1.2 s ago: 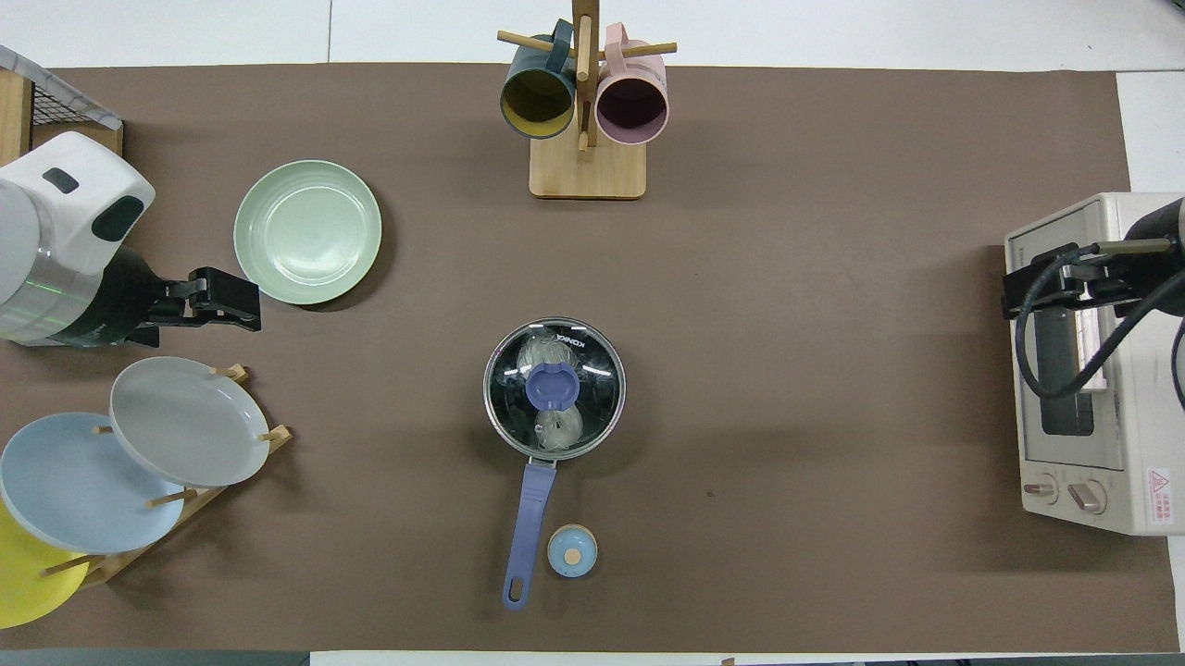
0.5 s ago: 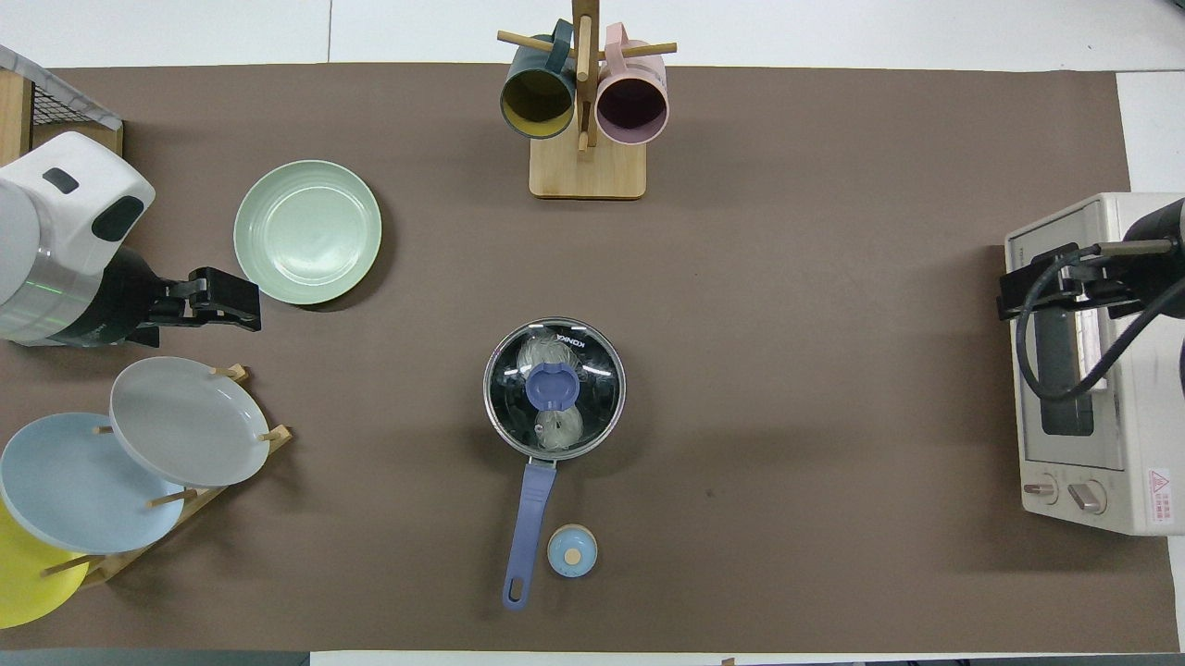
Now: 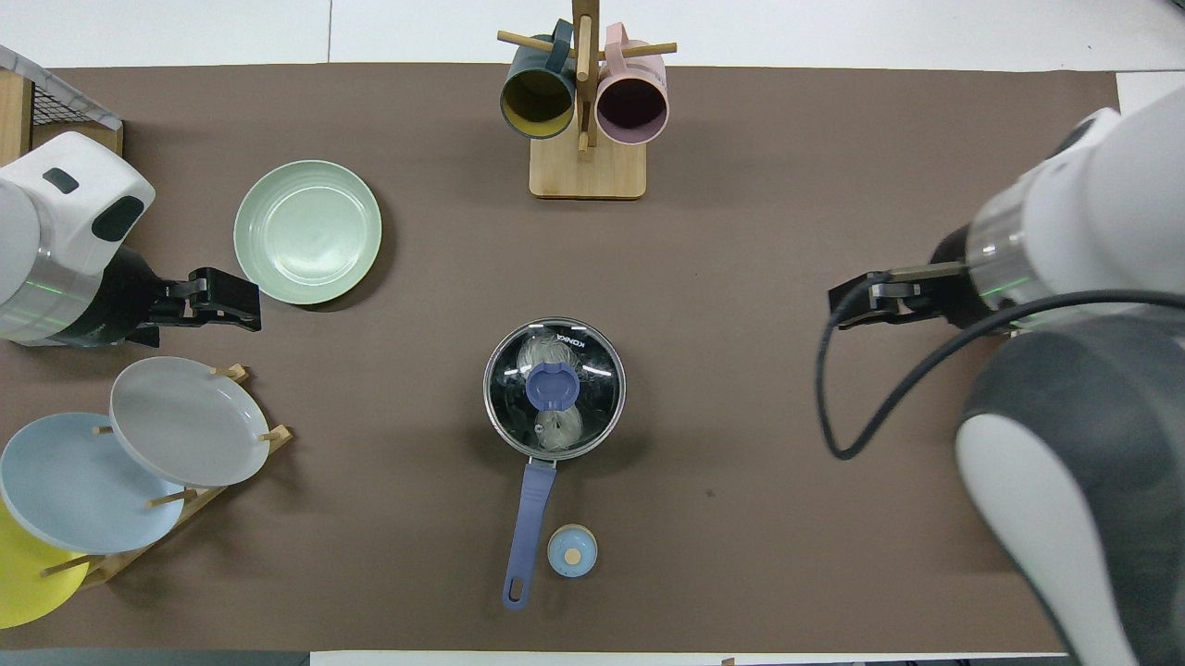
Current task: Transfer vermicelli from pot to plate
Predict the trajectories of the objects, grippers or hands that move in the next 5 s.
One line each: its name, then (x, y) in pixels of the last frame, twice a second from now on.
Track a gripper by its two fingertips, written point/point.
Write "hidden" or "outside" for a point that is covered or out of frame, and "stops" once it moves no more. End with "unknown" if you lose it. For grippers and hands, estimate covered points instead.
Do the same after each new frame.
glass lid with blue knob: (554, 387) (554, 387) hidden hidden hidden hidden hidden hidden hidden (744, 274) (785, 280)
robot's left gripper: (248, 316)/(153, 333) (248, 316)/(153, 333) (248, 316)/(153, 333) (248, 316)/(153, 333) (248, 316)/(153, 333) (248, 316)/(153, 333) (251, 316)/(156, 333) (253, 318)/(157, 334) (253, 318)/(158, 334) (328, 329)/(235, 345) (584, 401)/(512, 419)
robot's right gripper: (942, 312)/(841, 318) (664, 346)/(574, 345) (580, 387)/(500, 390) (580, 398)/(506, 402) (583, 395)/(512, 399) (587, 390)/(514, 394) (592, 392)/(521, 397) (582, 392)/(532, 396) (594, 374)/(542, 377) (716, 300)/(662, 311) (845, 263)/(796, 278)

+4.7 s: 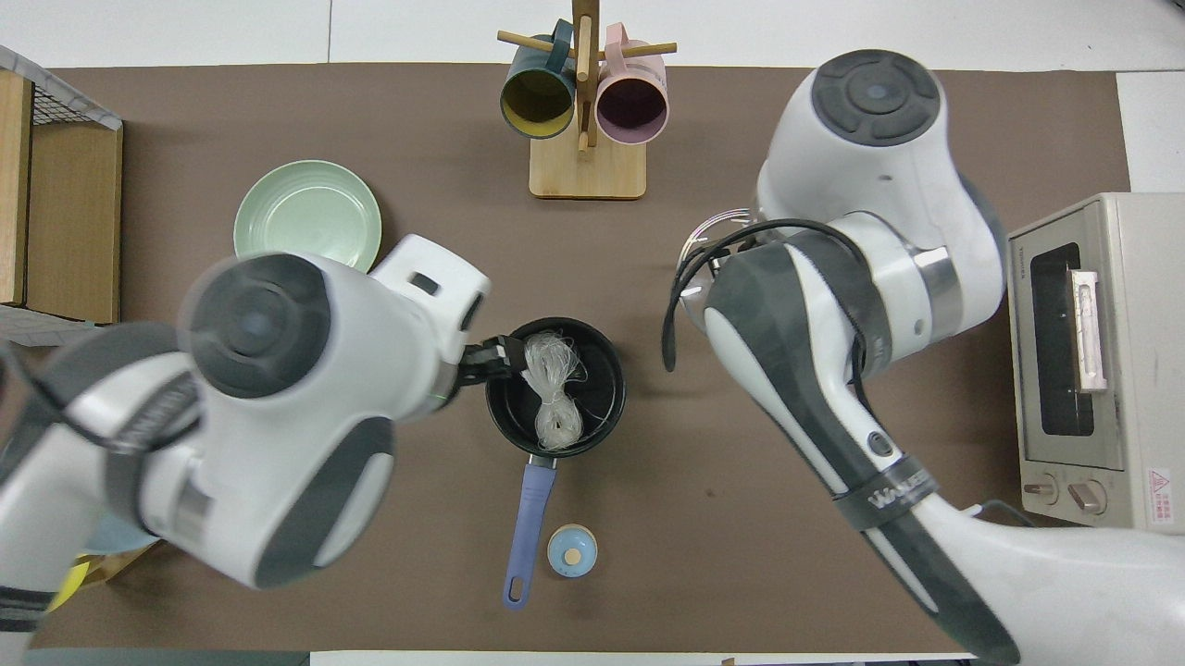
glass lid with blue knob: (744, 274) (821, 286) (839, 311) (835, 321) stops
white vermicelli bundle: (552, 390) (552, 390) (552, 390) (552, 390) (527, 376) (339, 281) (281, 229) (304, 227) stops
robot's left gripper: (496, 363)/(413, 383) (583, 389)/(515, 407) (587, 390)/(521, 401) (570, 390)/(542, 393) (535, 367)/(519, 369) (330, 264)/(311, 269) (276, 223)/(261, 227) (302, 222)/(289, 224) (309, 224)/(285, 225) (265, 207)/(191, 217) (185, 283)/(89, 293)
robot's right gripper: (790, 271)/(737, 285) (865, 277)/(819, 293) (877, 304)/(832, 320) (874, 313)/(825, 331) (918, 288)/(847, 313) (1011, 294)/(922, 321) (1066, 326)/(969, 343) (1082, 315)/(984, 327) (1085, 313)/(986, 324) (1106, 312)/(1006, 320) (1113, 308)/(1012, 316)

